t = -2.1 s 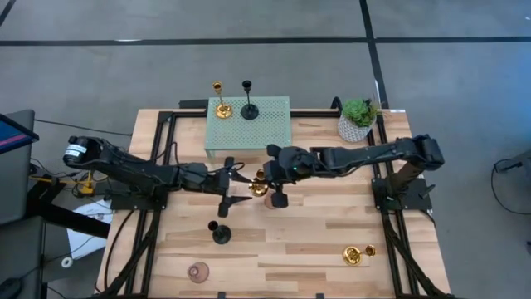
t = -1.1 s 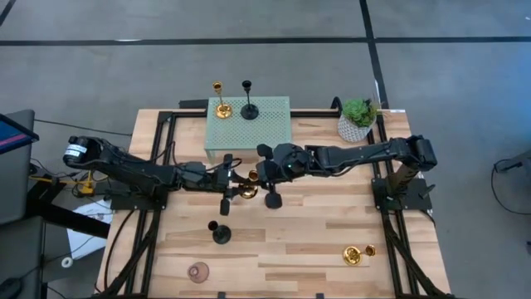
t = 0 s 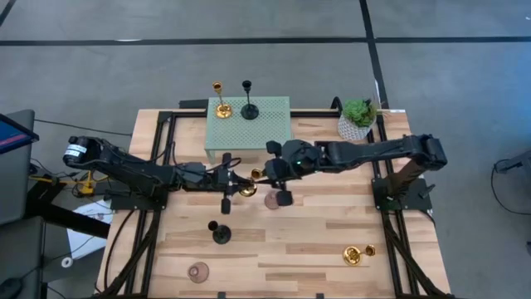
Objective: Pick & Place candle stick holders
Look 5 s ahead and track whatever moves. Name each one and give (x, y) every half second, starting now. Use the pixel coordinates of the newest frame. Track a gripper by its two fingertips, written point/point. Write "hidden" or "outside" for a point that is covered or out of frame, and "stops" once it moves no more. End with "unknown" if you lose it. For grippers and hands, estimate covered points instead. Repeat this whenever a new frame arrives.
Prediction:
gold candlestick holder: (251, 184) (235, 163) (219, 140) (215, 126) (217, 121) stops
robot's left gripper: (254, 182)/(254, 183) (238, 160)/(238, 161) (216, 136)/(216, 137) (217, 124)/(218, 125) (220, 121)/(220, 122) (221, 119)/(221, 120) (216, 116)/(221, 120) (217, 126)/(221, 131) (218, 146)/(220, 150) (223, 173)/(223, 174) (222, 175)/(222, 176)
robot's right gripper: (256, 183)/(255, 180) (277, 176)/(276, 175) (278, 174)/(278, 174) (278, 179)/(278, 179) (280, 184)/(280, 184) (280, 186)/(280, 186) (280, 186)/(280, 186) (282, 184)/(282, 184) (298, 181)/(298, 181) (331, 180)/(331, 180) (354, 198)/(354, 198)

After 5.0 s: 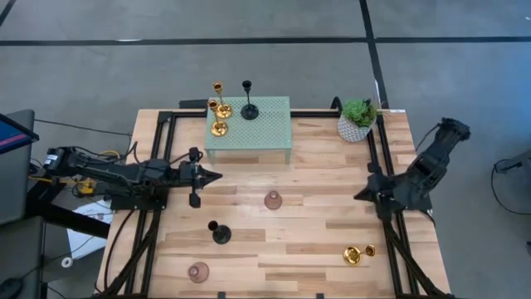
gold candlestick holder: (358, 254) (358, 254) (358, 254) (358, 254) (358, 254) (358, 254) (358, 254) (358, 254) (358, 254) (356, 253) (347, 249)
robot's right gripper: (354, 198)/(354, 198) (375, 217)/(375, 217) (371, 233)/(371, 233) (366, 246)/(366, 246) (368, 256)/(367, 255) (370, 259)/(370, 259) (368, 253)/(368, 253) (368, 250)/(367, 247) (364, 258)/(363, 244) (360, 254)/(359, 251) (352, 248)/(352, 248)

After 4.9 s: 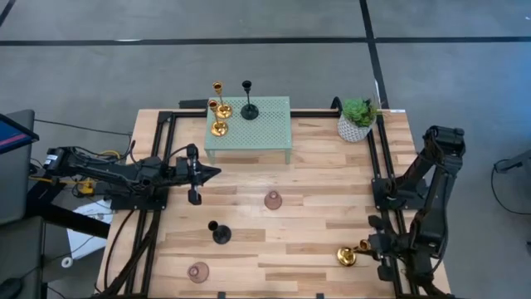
gold candlestick holder: (352, 253) (329, 232) (303, 210) (268, 192) (246, 179) (239, 175) (238, 176) (239, 175) (235, 170) (229, 160) (223, 151)
robot's left gripper: (222, 170)/(222, 171) (227, 176)/(227, 176) (231, 175)/(231, 181) (235, 172)/(236, 183) (235, 173)/(236, 182) (240, 175)/(241, 182) (244, 175)/(245, 180) (245, 176)/(245, 178) (244, 176)/(245, 176) (244, 172)/(244, 172) (232, 155)/(232, 156)
robot's right gripper: (354, 251)/(354, 251) (335, 233)/(335, 233) (305, 205)/(305, 205) (266, 189)/(266, 189) (245, 175)/(245, 175) (238, 174)/(238, 174) (238, 175)/(238, 175) (238, 175)/(238, 175) (239, 176)/(239, 174) (245, 180)/(244, 177) (260, 180)/(260, 180)

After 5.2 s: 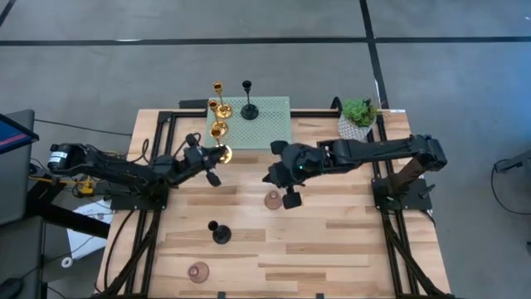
gold candlestick holder: (221, 147) (221, 137) (226, 133) (233, 129) stops
robot's left gripper: (227, 146)/(227, 147) (227, 136)/(227, 137) (231, 134)/(231, 134) (240, 131)/(240, 131) (238, 128)/(240, 131) (230, 132)/(233, 137) (225, 154)/(227, 160) (226, 177)/(226, 177) (226, 185)/(226, 185) (227, 189)/(227, 189) (224, 208)/(224, 208)
robot's right gripper: (264, 182)/(264, 182) (275, 181)/(275, 181) (285, 178)/(285, 178) (285, 177)/(285, 177) (285, 177)/(285, 177) (285, 177)/(285, 177) (284, 180)/(284, 180) (288, 189)/(288, 189) (292, 195)/(292, 195) stops

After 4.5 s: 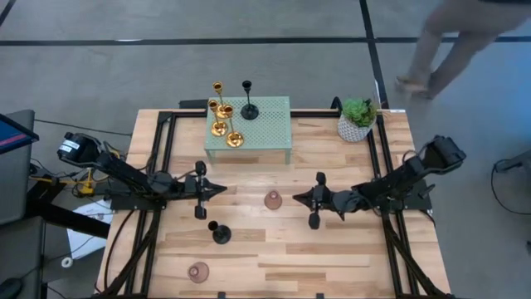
black candlestick holder: (220, 233) (220, 233) (220, 233) (220, 233) (220, 233) (220, 234) (220, 235) (221, 236) (232, 222) (246, 209) (253, 200)
robot's left gripper: (227, 189)/(227, 189) (224, 208)/(224, 208) (218, 220)/(218, 220) (211, 233)/(211, 233) (215, 226)/(214, 229) (216, 224)/(213, 234) (222, 233)/(220, 239) (223, 234)/(222, 235) (234, 222)/(234, 222) (250, 205)/(250, 206) (256, 196)/(256, 196)
robot's right gripper: (293, 197)/(293, 197) (289, 198)/(289, 198) (289, 201)/(289, 201) (288, 202)/(288, 202) (288, 202)/(288, 202) (288, 202)/(288, 202) (288, 202)/(288, 202) (288, 202)/(288, 202) (285, 205)/(285, 205) (274, 205)/(274, 205) (264, 196)/(264, 196)

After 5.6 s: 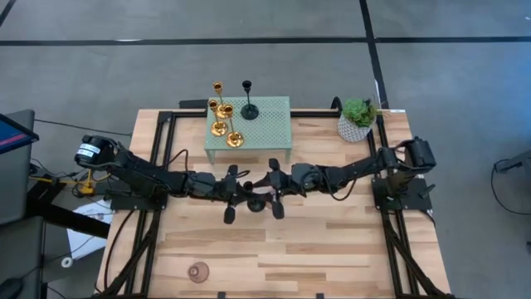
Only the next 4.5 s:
black candlestick holder: (254, 198) (254, 199) (257, 196) (258, 169) (258, 139) (251, 126) (249, 119) stops
robot's left gripper: (256, 196)/(256, 197) (256, 196)/(256, 196) (254, 197)/(254, 200) (241, 201)/(241, 203) (233, 206)/(233, 206) stops
robot's right gripper: (250, 197)/(250, 189) (247, 195)/(247, 194) (248, 195)/(248, 195) (257, 164)/(257, 164) (252, 130)/(252, 130) (244, 114)/(244, 114) (246, 108)/(246, 108) (243, 114)/(244, 110) (249, 117)/(252, 110) (262, 133)/(265, 124)

